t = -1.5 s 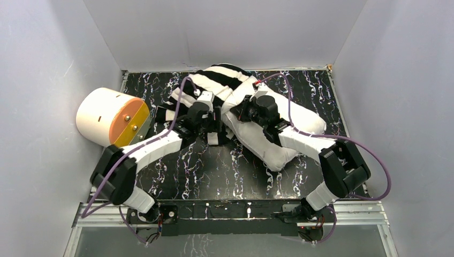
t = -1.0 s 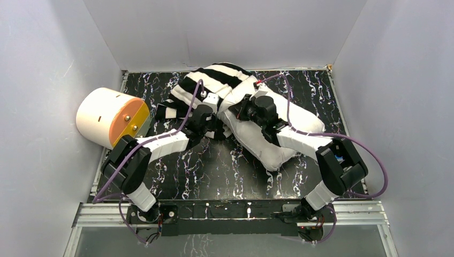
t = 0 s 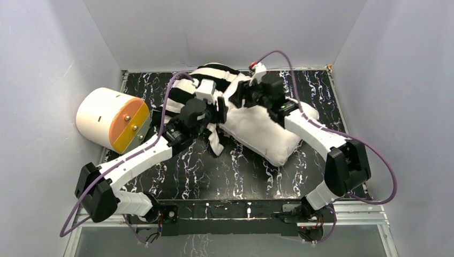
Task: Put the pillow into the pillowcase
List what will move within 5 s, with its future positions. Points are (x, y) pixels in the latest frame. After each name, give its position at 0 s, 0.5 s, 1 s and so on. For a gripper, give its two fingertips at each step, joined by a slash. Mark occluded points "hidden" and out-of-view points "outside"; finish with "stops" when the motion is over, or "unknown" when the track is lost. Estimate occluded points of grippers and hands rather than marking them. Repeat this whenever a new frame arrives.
white pillow: (257, 119) (258, 122) (259, 125) (259, 126) (256, 127) (245, 133) (235, 137) (230, 134) (226, 128) (217, 123) (213, 120)
black-and-white striped pillowcase: (200, 97) (199, 96) (197, 96) (196, 97) (199, 98) (207, 91) (218, 86) (226, 81) (226, 79) (227, 79) (232, 80)
robot's left gripper: (213, 104)/(227, 107) (221, 77)/(234, 80) (238, 82)/(239, 82) (238, 91)/(240, 91) (228, 97)/(242, 100) (218, 115)/(224, 117) (209, 96)/(225, 101) (242, 108)/(259, 118) (232, 106)/(234, 107) (232, 101)/(234, 102) (227, 97)/(229, 97)
robot's right gripper: (230, 98)/(240, 96) (250, 90)/(257, 89) (240, 98)/(245, 97) (238, 99)/(243, 99) (263, 89)/(274, 89) (262, 114)/(269, 114) (246, 132)/(254, 131) (274, 105)/(284, 103) (270, 104)/(276, 99) (258, 101)/(266, 96) (251, 107)/(251, 107)

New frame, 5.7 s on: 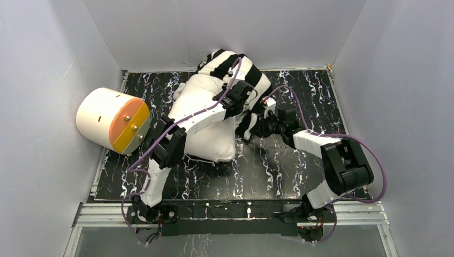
white pillow: (209, 116) (207, 120) (207, 121) (206, 121) (204, 122) (204, 122) (204, 121) (199, 124) (188, 134) stops
black-and-white striped pillowcase: (238, 82) (236, 81) (235, 80) (234, 80) (233, 79) (235, 79) (238, 79) (239, 84) (241, 97) stops
robot's left gripper: (222, 99)/(226, 99) (204, 90)/(220, 89) (207, 99)/(214, 99) (205, 100)/(211, 98) (203, 100)/(209, 98) (207, 89)/(222, 86) (234, 99)/(250, 101) (223, 101)/(225, 102) stops
robot's right gripper: (250, 130)/(252, 129) (246, 95)/(253, 89) (239, 90)/(240, 89) (229, 89)/(229, 89) (226, 107)/(226, 106) (258, 96)/(268, 96) (267, 93)/(278, 98) (282, 95)/(290, 102) (265, 99)/(267, 111) (268, 86)/(265, 97) (272, 75)/(269, 85)

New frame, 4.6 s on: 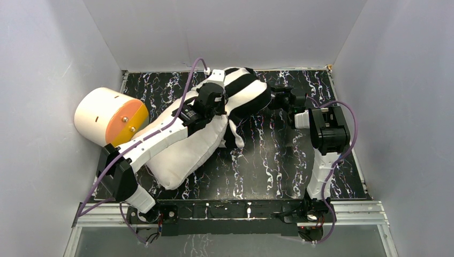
white pillow: (188, 134) (188, 134) (188, 134) (188, 134) (190, 134) (194, 136) (196, 138) (196, 138) (196, 135) stops
black-and-white striped pillowcase: (241, 97) (241, 97) (242, 97) (246, 94) (256, 90) (258, 93) (262, 95) (266, 94) stops
robot's left gripper: (220, 101)/(222, 102) (220, 102)/(222, 102) (221, 101)/(222, 101) (221, 101)/(223, 101) (227, 105)/(229, 105) (233, 112)/(241, 113) (218, 107)/(234, 110) (223, 127)/(225, 127) (221, 117)/(223, 117) (223, 112)/(225, 111) (211, 106)/(225, 103)
robot's right gripper: (268, 85)/(265, 96) (272, 76)/(269, 86) (264, 87)/(262, 98) (279, 83)/(279, 83) (298, 73)/(298, 73) (296, 93)/(305, 99) (257, 118)/(266, 116) (245, 129)/(251, 124) (243, 119)/(243, 119) (236, 131)/(236, 131) (239, 122)/(244, 120)

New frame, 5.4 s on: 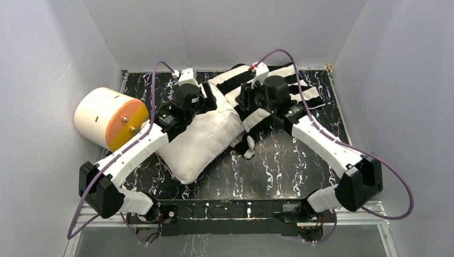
white pillow: (196, 132) (196, 132) (196, 133) (197, 133) (197, 133) (197, 132) (198, 129) (200, 124) (202, 119) stops
robot's left gripper: (198, 101)/(214, 98) (197, 100)/(202, 99) (206, 96)/(208, 96) (212, 98)/(213, 98) (201, 96)/(214, 96) (214, 108)/(229, 119) (221, 119)/(232, 128) (226, 104)/(228, 105) (227, 103)/(229, 103) (216, 102)/(230, 100) (189, 96)/(206, 91)
robot's right gripper: (235, 99)/(244, 96) (216, 82)/(225, 77) (211, 80)/(211, 80) (203, 83)/(203, 83) (220, 97)/(228, 92) (247, 128)/(256, 119) (252, 138)/(262, 130) (248, 126)/(248, 126) (237, 137)/(237, 137) (241, 130)/(247, 127) (229, 85)/(240, 80)

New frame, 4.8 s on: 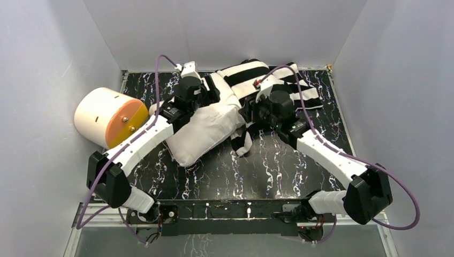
robot's left gripper: (203, 95)/(219, 92) (191, 96)/(207, 92) (204, 95)/(205, 95) (211, 92)/(212, 92) (213, 93)/(214, 93) (221, 91)/(222, 91) (212, 95)/(222, 94) (215, 109)/(231, 113) (224, 113)/(226, 114) (223, 97)/(225, 97) (227, 107)/(231, 107)
robot's right gripper: (239, 111)/(247, 106) (223, 81)/(233, 75) (223, 76)/(223, 76) (217, 78)/(217, 78) (219, 79)/(219, 79) (215, 76)/(215, 76) (231, 100)/(238, 95) (252, 124)/(261, 118) (249, 129)/(257, 123) (245, 109)/(245, 109) (242, 133)/(244, 132)

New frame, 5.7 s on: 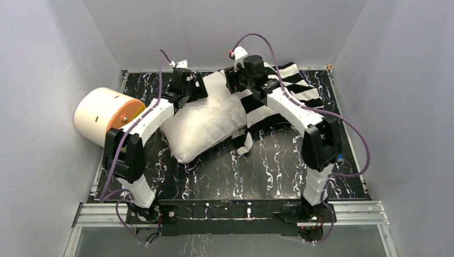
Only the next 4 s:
robot's left gripper: (189, 96)/(205, 91) (200, 92)/(204, 92) (205, 94)/(206, 94) (209, 93)/(210, 93) (211, 93)/(212, 93) (200, 93)/(216, 97) (191, 121)/(206, 132) (186, 131)/(200, 146) (195, 133)/(196, 134)
robot's right gripper: (227, 85)/(238, 79) (222, 76)/(234, 69) (224, 74)/(230, 69) (216, 73)/(216, 73) (214, 73)/(215, 72) (233, 96)/(247, 90) (248, 129)/(263, 132) (251, 129)/(261, 135) (249, 119)/(249, 119)

